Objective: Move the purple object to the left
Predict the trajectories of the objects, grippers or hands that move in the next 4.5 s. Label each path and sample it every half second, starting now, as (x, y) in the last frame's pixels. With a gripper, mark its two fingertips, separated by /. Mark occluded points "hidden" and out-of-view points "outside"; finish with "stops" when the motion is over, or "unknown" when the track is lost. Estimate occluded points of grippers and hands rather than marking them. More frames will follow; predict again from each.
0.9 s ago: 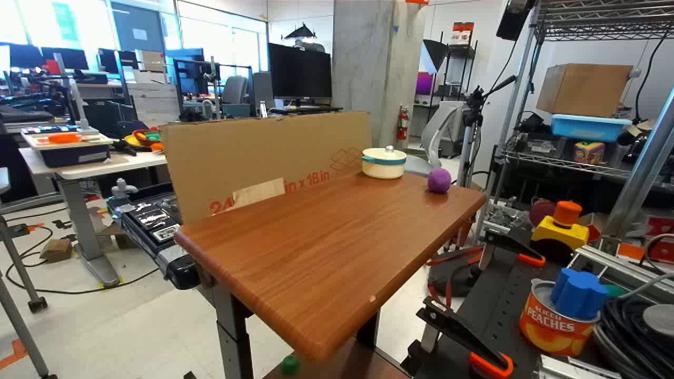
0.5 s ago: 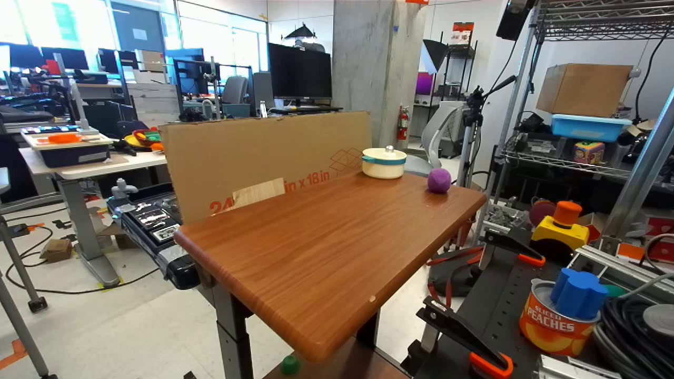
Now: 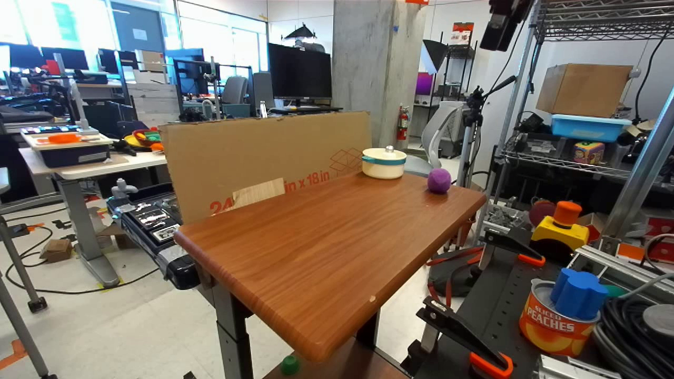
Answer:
purple ball: (439, 180) (439, 180) (439, 180) (439, 180) (439, 180) (434, 181) (415, 193) (396, 204) (392, 210) (395, 211)
robot gripper: (484, 48)/(499, 52) (459, 96)/(478, 97) (433, 128)/(458, 125) (425, 156)/(451, 152) (426, 176)/(448, 170) (427, 188)/(443, 181) (411, 200)/(424, 189) (394, 212)/(405, 198) (390, 220)/(400, 203) (401, 202)/(415, 187)

